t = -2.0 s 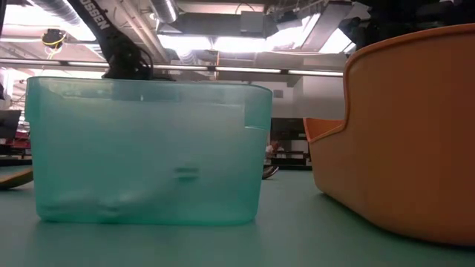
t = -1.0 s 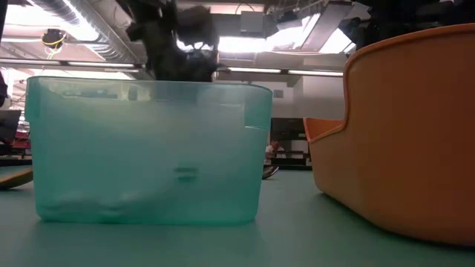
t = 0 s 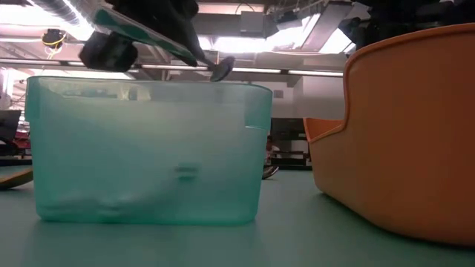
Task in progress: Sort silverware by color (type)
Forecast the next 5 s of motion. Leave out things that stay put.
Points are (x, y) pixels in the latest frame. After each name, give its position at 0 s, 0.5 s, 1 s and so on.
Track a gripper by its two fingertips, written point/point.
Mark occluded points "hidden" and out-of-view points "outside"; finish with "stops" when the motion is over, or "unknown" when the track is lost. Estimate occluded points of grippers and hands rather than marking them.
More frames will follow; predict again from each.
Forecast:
spoon with green and white handle: (162, 43) (152, 79) (128, 142) (125, 165) (127, 164) (119, 194) stops
robot's left gripper: (198, 61)/(199, 59) (198, 90)/(200, 88) (187, 141)/(189, 139) (186, 158)/(188, 156) (187, 158)/(194, 153) (188, 158)/(197, 152) (197, 120)/(202, 114) (167, 51)/(170, 45) (65, 72)/(66, 68) outside outside

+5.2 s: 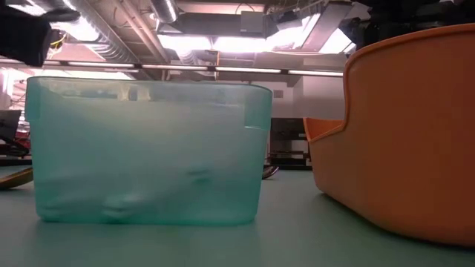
gold spoon: (27, 177) (27, 177) (27, 177) (27, 177) (27, 177) (27, 163) (88, 101) (172, 51) (212, 45) (224, 45) (225, 45)
robot's left gripper: outside outside outside outside outside outside (96, 102)/(97, 101) (186, 32)/(186, 32) (221, 31)/(221, 30) (227, 31)/(228, 31) (227, 31)/(228, 30)
robot's right gripper: (361, 73)/(353, 72) (361, 73)/(353, 72) (361, 73)/(353, 72) (361, 73)/(353, 72) (368, 71)/(358, 71) (368, 71)/(359, 71) (362, 67)/(353, 67) (302, 6)/(298, 10) (258, 21)/(258, 24) (234, 26)/(237, 30) (228, 31)/(233, 37)

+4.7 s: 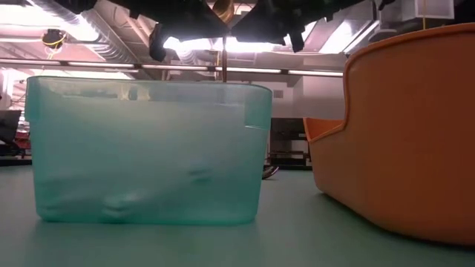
gold spoon: (224, 45) (225, 45) (229, 43) (231, 43) (232, 42) (255, 39) hidden hidden hidden hidden hidden
robot's left gripper: (227, 31)/(228, 30) (227, 30)/(228, 29) (231, 24)/(232, 24) (232, 24)/(232, 23) (232, 25)/(235, 20) (235, 24)/(240, 16) (234, 33)/(238, 26) (233, 37)/(238, 31) stops
robot's right gripper: (233, 29)/(238, 34) (225, 30)/(230, 36) (223, 33)/(227, 39) (225, 35)/(225, 36) (225, 36)/(225, 36) (244, 34)/(244, 34) (319, 28)/(319, 28) (448, 16)/(448, 16) outside outside outside

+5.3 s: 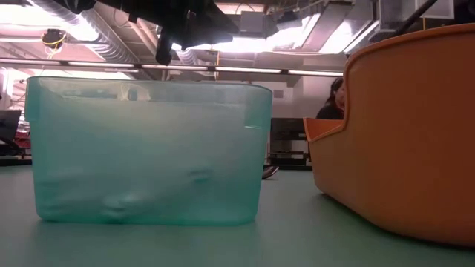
robot's left gripper: (233, 37)/(238, 31) (233, 37)/(238, 31) (233, 37)/(238, 31) (233, 37)/(238, 31) (233, 37)/(238, 31) (233, 37)/(238, 31) (233, 37)/(238, 31) (233, 38)/(238, 32) (270, 18)/(275, 12) (287, 91)/(292, 90) (254, 161)/(259, 162)

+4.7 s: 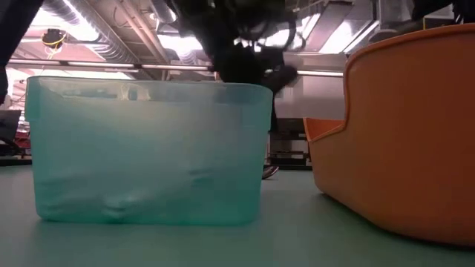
dark shiny metal spoon: (251, 174) (251, 174) (253, 173) (256, 173) (258, 172) (302, 122) (345, 73) (371, 43) hidden hidden hidden
robot's left gripper: (270, 128)/(276, 129) (251, 173)/(256, 174) (245, 180)/(247, 181) (247, 180)/(247, 180) (256, 173)/(256, 173) (289, 134)/(289, 134) (340, 76)/(341, 75) (399, 28)/(400, 27) (445, 53)/(446, 52) (428, 107)/(429, 106) (428, 121)/(430, 120)
robot's right gripper: outside outside outside outside outside/(471, 73) outside/(472, 73) (468, 71)/(457, 75) (438, 71)/(430, 72) (434, 71)/(425, 72) (429, 71)/(421, 71) (429, 71)/(421, 71)

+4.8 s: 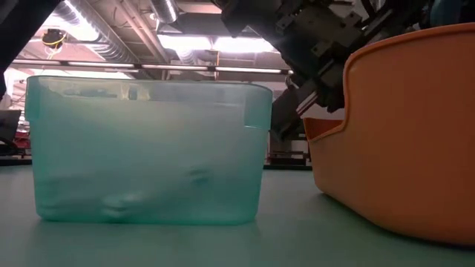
robot's left gripper: (427, 121)/(428, 120) (424, 125)/(432, 117) (422, 126)/(430, 119) (446, 110)/(456, 101) (391, 36)/(399, 28) outside outside outside outside (116, 10)/(116, 10) (113, 33)/(113, 33)
robot's right gripper: (429, 71)/(421, 71) (429, 71)/(421, 71) (429, 71)/(421, 71) (431, 71)/(422, 71) (430, 71)/(422, 71) (425, 69)/(417, 70) (423, 68)/(415, 69) (420, 66)/(413, 68) stops

